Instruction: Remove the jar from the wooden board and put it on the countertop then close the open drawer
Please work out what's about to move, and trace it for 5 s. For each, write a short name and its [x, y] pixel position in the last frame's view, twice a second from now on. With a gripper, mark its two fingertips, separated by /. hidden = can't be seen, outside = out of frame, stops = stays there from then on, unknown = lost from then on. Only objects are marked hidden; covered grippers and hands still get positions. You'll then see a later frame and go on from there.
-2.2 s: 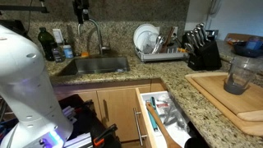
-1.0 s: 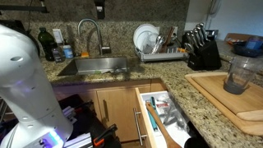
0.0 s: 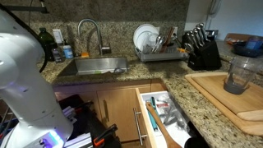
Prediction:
clear plastic jar: [240, 76] [240, 76] [240, 76] [240, 76] [240, 76] [240, 76] [240, 76] [240, 76] [240, 75] [239, 74] [231, 63]
gripper: outside outside outside outside [233, 30]/[252, 24] [230, 37]/[248, 32] [229, 59]/[249, 57] [226, 67]/[246, 66] [226, 68]/[241, 67] [229, 72]/[234, 72] [230, 55]/[232, 55]

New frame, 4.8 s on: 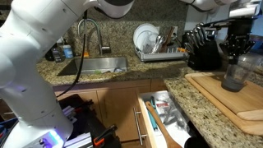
clear plastic jar: [239, 73] [218, 49] [199, 41] [183, 51] [171, 54] [170, 54] [173, 54] [173, 61] [170, 58] stops
gripper: [233, 65]/[235, 65] [217, 36]/[218, 35] [196, 32]/[197, 32] [186, 40]/[187, 40] [164, 47]/[165, 46] [165, 48]/[166, 48] [171, 49]/[171, 48] [171, 57]/[172, 57] [168, 57]/[169, 56] [169, 57]/[171, 54] [166, 45]/[170, 43]

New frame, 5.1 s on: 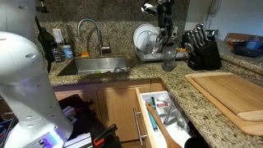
wooden drawer with metal handle: [162, 123] [162, 123] [162, 123] [162, 123] [162, 123] [162, 122] [165, 122] [177, 121] [184, 120] [187, 120] [187, 120]
gripper: [165, 36]/[170, 37] [150, 27]/[158, 36] [137, 53]/[145, 65] [134, 61]/[143, 69] [124, 98]/[132, 98] [123, 100]/[130, 101] [119, 108]/[129, 110] [130, 112]/[143, 112] [150, 111]/[166, 109] [157, 106]/[175, 104] [153, 108]/[169, 104]

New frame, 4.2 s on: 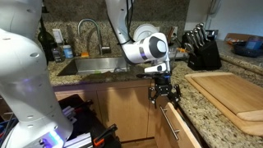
wooden drawer with metal handle: [187, 120] [187, 120] [187, 120] [188, 119] [192, 119] [193, 119] [193, 119] [193, 119] [193, 119] [193, 119] [196, 118]
gripper: [157, 108]/[174, 105] [155, 106]/[171, 103] [153, 108]/[169, 104] [151, 108]/[165, 104] [154, 108]/[169, 105] [153, 109]/[169, 107] [144, 103]/[156, 99] [142, 104]/[155, 101] [143, 105]/[156, 102] [150, 111]/[163, 109] [154, 110]/[165, 106]

